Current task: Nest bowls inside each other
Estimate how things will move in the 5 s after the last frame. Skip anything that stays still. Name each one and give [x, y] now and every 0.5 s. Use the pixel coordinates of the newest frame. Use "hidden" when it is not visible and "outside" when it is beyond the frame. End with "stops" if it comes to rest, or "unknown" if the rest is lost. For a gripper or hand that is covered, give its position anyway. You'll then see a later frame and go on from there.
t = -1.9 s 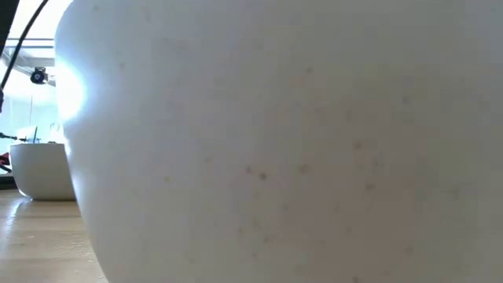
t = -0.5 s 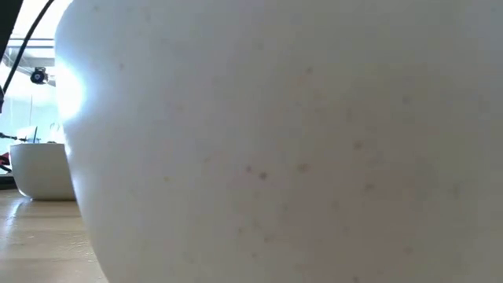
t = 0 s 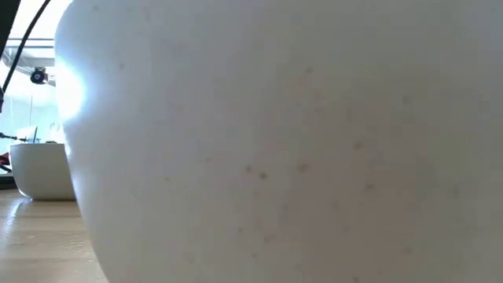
white ceramic bowl: [52, 171] [52, 171] [52, 171] [52, 171] [52, 171] [52, 171] [52, 171] [52, 171] [48, 171] [43, 171] [41, 171]

